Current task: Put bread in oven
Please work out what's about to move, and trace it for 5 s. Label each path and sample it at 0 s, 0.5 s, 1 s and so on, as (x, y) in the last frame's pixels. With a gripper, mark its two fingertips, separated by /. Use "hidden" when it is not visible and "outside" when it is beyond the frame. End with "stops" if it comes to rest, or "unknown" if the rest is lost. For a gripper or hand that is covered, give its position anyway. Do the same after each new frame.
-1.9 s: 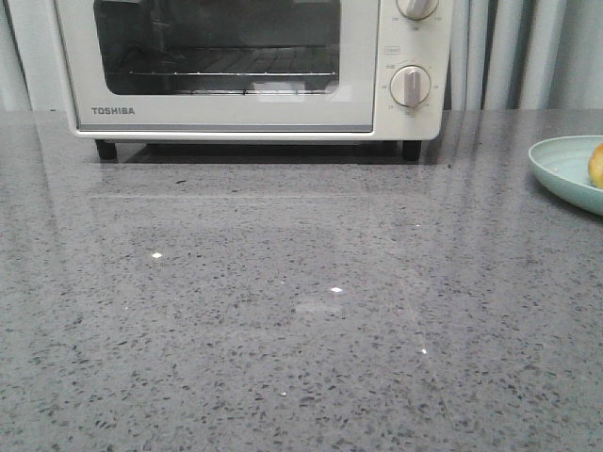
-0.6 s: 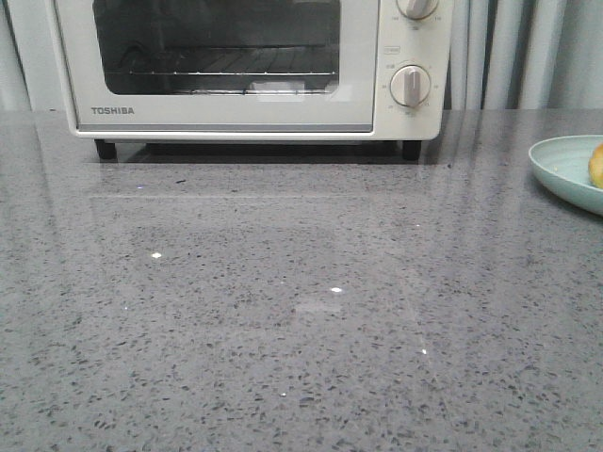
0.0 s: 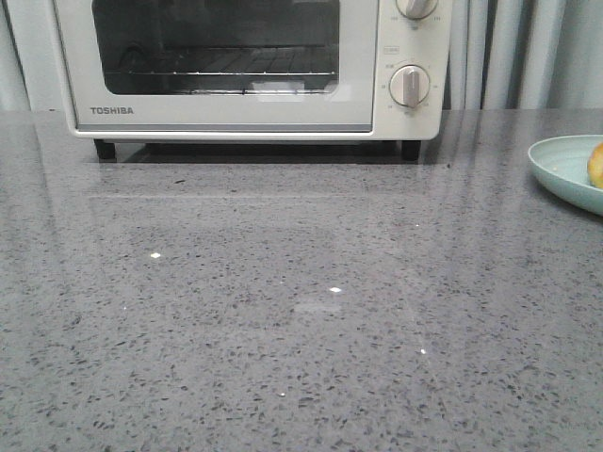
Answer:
toaster oven door with glass window: (220, 56) (220, 56) (220, 56) (220, 56) (220, 56) (220, 56) (220, 56) (217, 78) (212, 128) (209, 158) (209, 158)

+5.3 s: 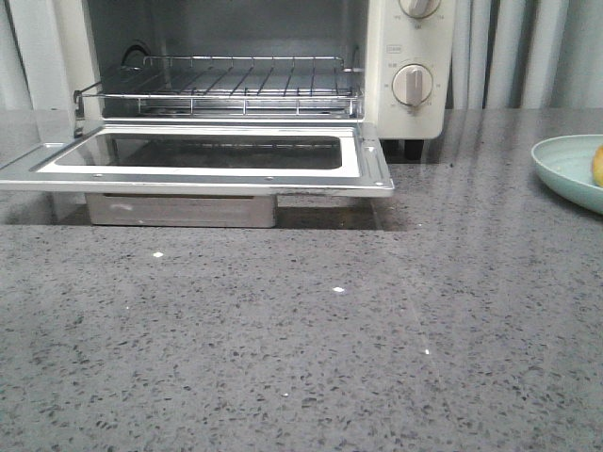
golden croissant bread: (599, 166) (599, 166) (601, 164) (553, 96) (505, 29) (422, 14) (317, 35) (248, 55) (242, 62) stops
right gripper: outside outside outside outside outside outside outside (239, 41)/(245, 33) (211, 50)/(228, 36) (183, 51)/(209, 32) (142, 38)/(184, 14)

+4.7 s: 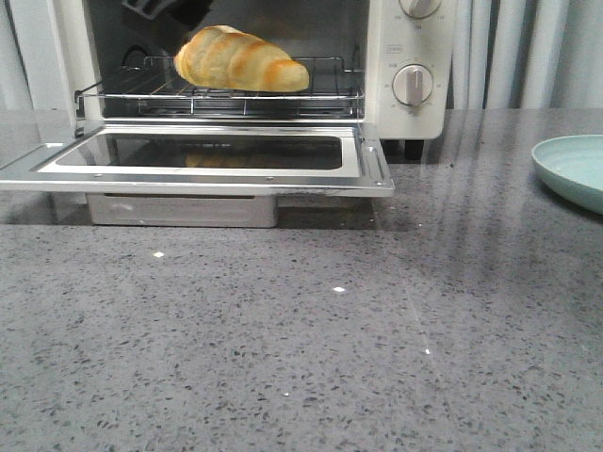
right gripper: (173, 51)/(200, 30) (121, 30)/(174, 4) outside outside outside outside outside outside outside outside outside

